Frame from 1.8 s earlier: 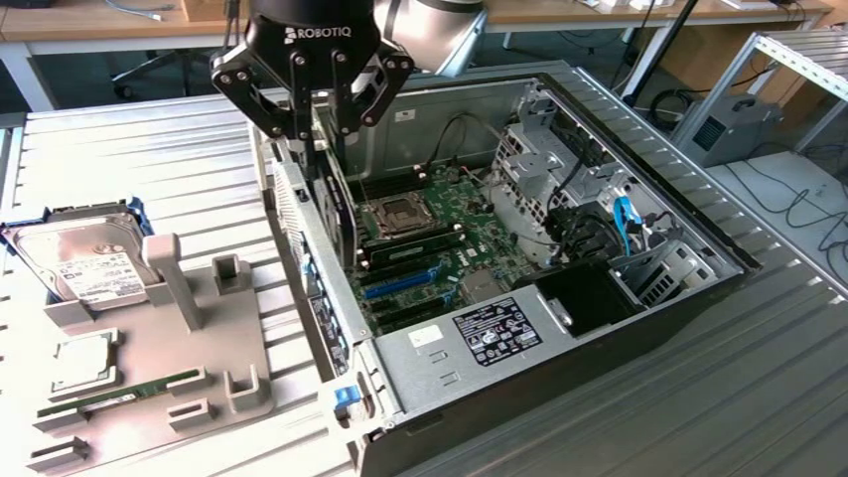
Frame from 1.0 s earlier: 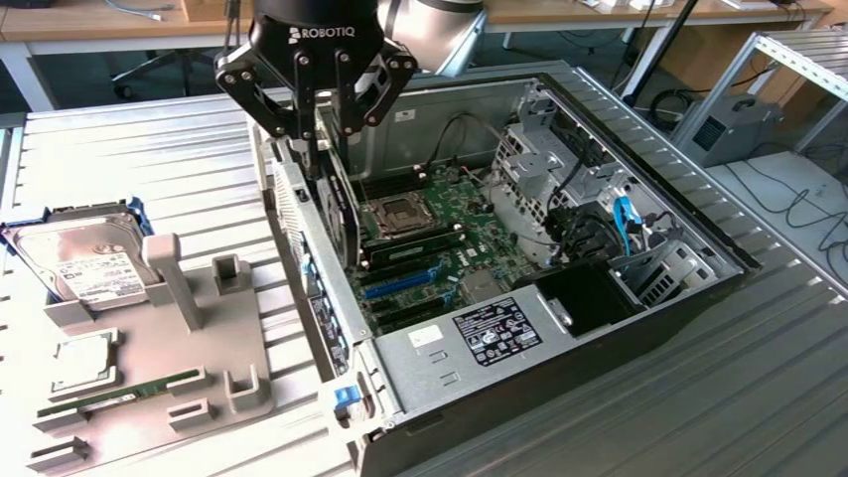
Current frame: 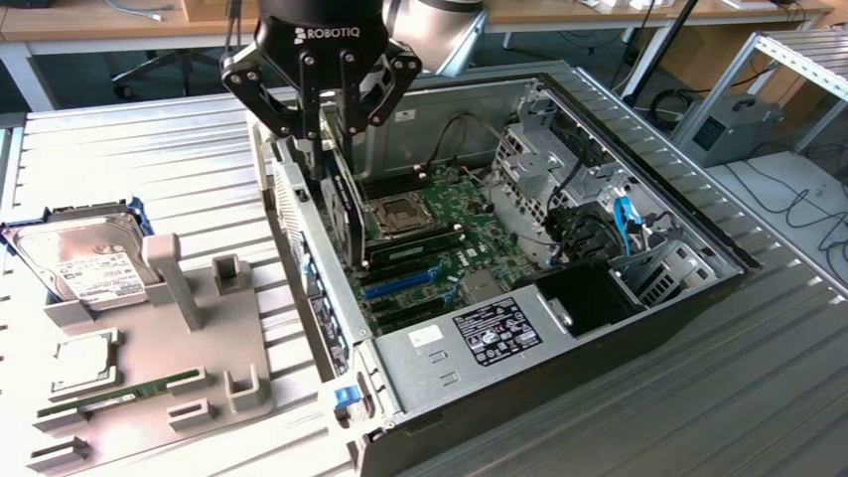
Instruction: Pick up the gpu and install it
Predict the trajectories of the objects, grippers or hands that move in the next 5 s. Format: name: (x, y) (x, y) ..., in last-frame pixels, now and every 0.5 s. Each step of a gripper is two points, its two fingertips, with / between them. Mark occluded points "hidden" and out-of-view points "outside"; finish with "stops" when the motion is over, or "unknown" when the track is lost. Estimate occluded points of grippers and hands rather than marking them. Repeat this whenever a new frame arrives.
graphics card: (342, 197) (344, 197) (347, 197) (351, 197) (355, 197) (359, 196) (363, 196) (368, 195) (373, 194) (377, 194) (381, 193)
gripper: (344, 169)/(323, 172) (345, 169)/(325, 172) (348, 169)/(328, 172) (351, 169)/(331, 172) (354, 169)/(334, 172) (360, 168)/(341, 171) (366, 168)/(346, 171) (370, 168)/(351, 171) (374, 168)/(355, 171) (378, 168)/(359, 171) (381, 168)/(363, 171)

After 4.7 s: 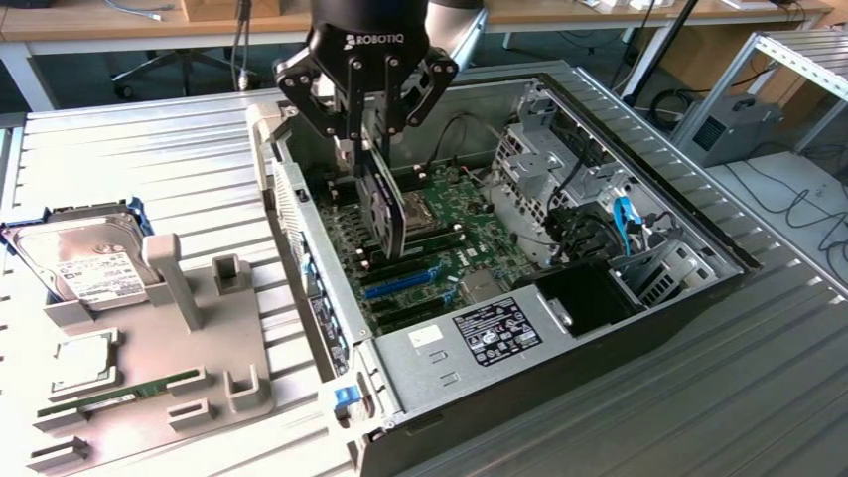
graphics card: (379, 193) (383, 193) (386, 192) (390, 192) (394, 191) (397, 191) (401, 190) (406, 190) (409, 189) (412, 188) (416, 188)
gripper: (380, 168)/(360, 171) (383, 168)/(364, 171) (386, 168)/(367, 171) (389, 167)/(371, 170) (392, 167)/(374, 170) (395, 167)/(377, 170) (398, 167)/(380, 170) (404, 167)/(386, 170) (407, 167)/(389, 170) stops

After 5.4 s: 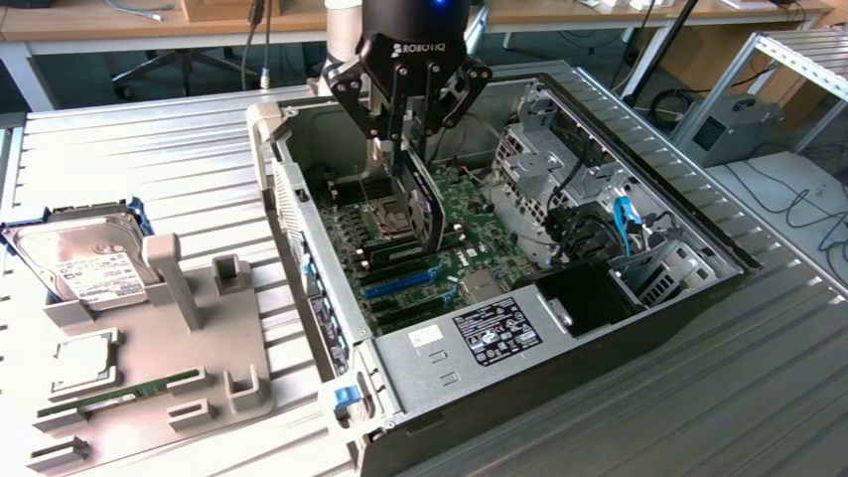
graphics card: (417, 188) (421, 187) (424, 186) (426, 185) (429, 184) (432, 183) (436, 181) (438, 180) (441, 179) (444, 177) (446, 175)
gripper: (415, 167)/(397, 170) (417, 167)/(400, 170) (420, 167)/(403, 169) (423, 166)/(406, 169) (426, 165)/(409, 168) (429, 164)/(413, 166) (432, 162)/(415, 165) (435, 161)/(418, 164) (437, 160)/(421, 163) stops

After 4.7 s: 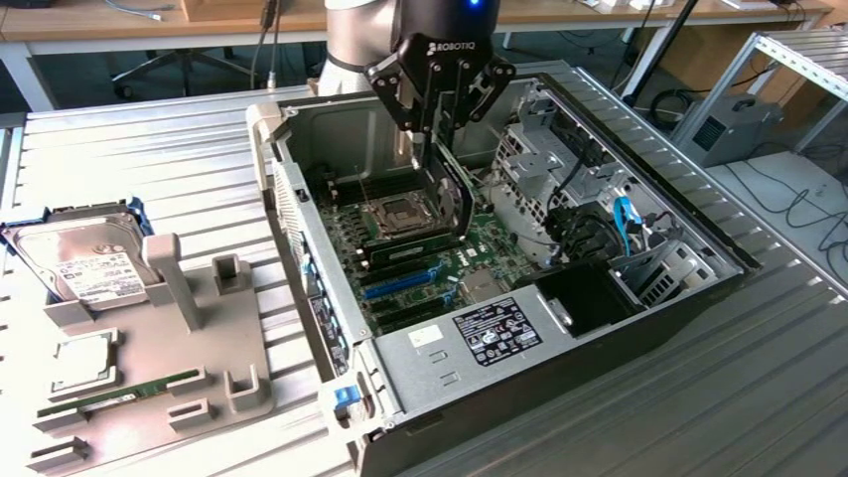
graphics card: (445, 176) (447, 174) (449, 172) (451, 169) (454, 166) (457, 164) (457, 163) (457, 163) (457, 163) (452, 158) (450, 156)
gripper: (441, 158)/(425, 161) (443, 157)/(428, 159) (445, 153)/(429, 156) (448, 152)/(432, 154) (451, 151)/(436, 153) (454, 149)/(439, 152) (455, 148)/(440, 151) (455, 148)/(440, 151) (455, 148)/(440, 151) (451, 144)/(437, 146) (448, 140)/(434, 143)

